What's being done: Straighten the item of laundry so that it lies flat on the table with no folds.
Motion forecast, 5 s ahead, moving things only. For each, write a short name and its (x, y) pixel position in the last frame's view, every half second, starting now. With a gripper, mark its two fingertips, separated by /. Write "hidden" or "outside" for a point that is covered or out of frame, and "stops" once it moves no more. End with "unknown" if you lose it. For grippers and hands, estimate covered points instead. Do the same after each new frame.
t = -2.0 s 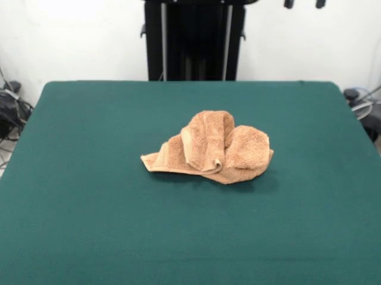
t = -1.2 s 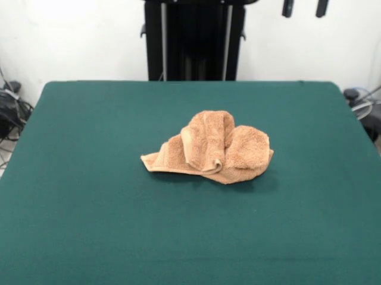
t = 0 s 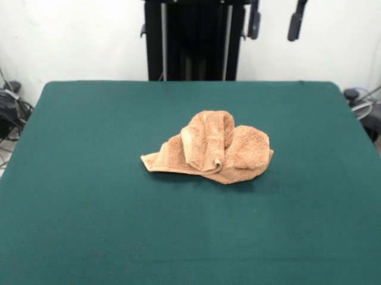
gripper: (288, 40)/(259, 39) (276, 52)/(248, 52) (270, 69)/(242, 68) (258, 88)/(232, 87) (253, 106)/(229, 105) (240, 119)/(217, 117) (225, 121)/(203, 119) (215, 124)/(194, 121) (214, 129)/(193, 127) (213, 127)/(191, 125) (213, 126)/(192, 123)

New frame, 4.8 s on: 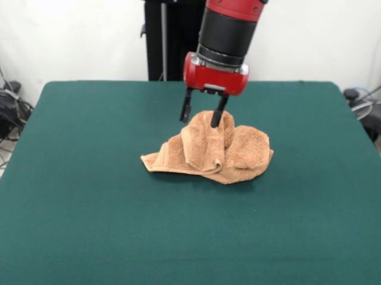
orange towel: (213, 149) (213, 149) (213, 149) (213, 149) (214, 147) (215, 145) (216, 145) (214, 146) (212, 151) (209, 153) (207, 154)
gripper: (212, 126)/(191, 123) (226, 128)/(204, 126) (259, 135)/(236, 132) (258, 129)/(237, 126) (249, 123)/(229, 119) (251, 121)/(232, 118) (242, 119)/(223, 116) (233, 126)/(214, 122) (224, 138)/(205, 134) (215, 143)/(204, 141) (206, 144)/(206, 144)

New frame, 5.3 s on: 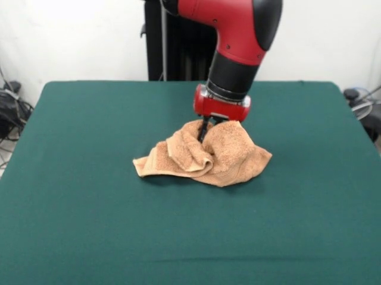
orange towel: (206, 154) (208, 152) (208, 148) (209, 143) (211, 137) (220, 126) (229, 116) (235, 109) (245, 110) (248, 111) (250, 111)
gripper: (206, 144)/(206, 144) (211, 136)/(211, 136) (218, 123)/(218, 123) (220, 119)/(220, 119) (221, 111)/(221, 111) (225, 99)/(225, 99) (233, 81)/(233, 81) (242, 62)/(242, 62) (250, 61)/(250, 61) (256, 61)/(256, 61) (257, 61)/(257, 61)

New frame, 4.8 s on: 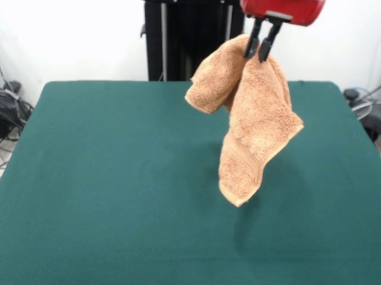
orange towel: (249, 111) (252, 110) (261, 101) (248, 91) (222, 128) (211, 157) (213, 170) stops
gripper: (256, 61)/(256, 61) (261, 60)/(261, 60) (270, 48)/(270, 48) (258, 25)/(258, 25) (235, 15)/(234, 15) (227, 17)/(205, 1) (224, 8)/outside (230, 19)/(205, 3) (226, 68)/(197, 57) (241, 99)/(213, 91) (265, 122)/(237, 116)

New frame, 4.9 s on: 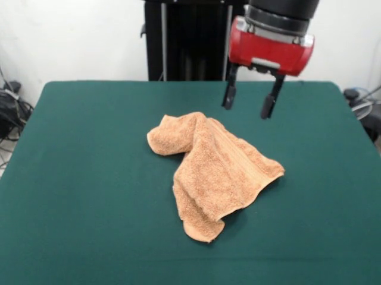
orange towel: (213, 170) (213, 170) (213, 170) (213, 170) (213, 170) (213, 171) (214, 171) (215, 173) (221, 179) (236, 194) (255, 209)
gripper: (262, 116)/(234, 110) (261, 143)/(234, 137) (260, 157)/(235, 152) (253, 169)/(229, 164) (251, 185)/(228, 181) (251, 195)/(229, 190) (252, 197)/(230, 193) (253, 199)/(231, 195) (261, 206)/(238, 201) (286, 225)/(262, 220) (312, 239)/(286, 234)

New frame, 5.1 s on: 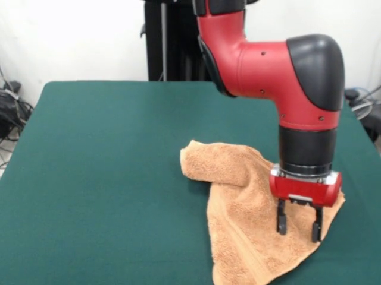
orange towel: (260, 211) (274, 214) (277, 215) (284, 214) (293, 211) (302, 206) (310, 187) (315, 161) (310, 143) (289, 135) (268, 137)
gripper: (318, 242)/(292, 236) (337, 243)/(310, 236) (340, 243)/(313, 236) (342, 241)/(315, 234) (363, 234)/(337, 226) (360, 231)/(340, 222) (370, 201)/(351, 193) (379, 154)/(361, 148) (348, 130)/(331, 125) (303, 121)/(287, 117) (279, 121)/(262, 118)

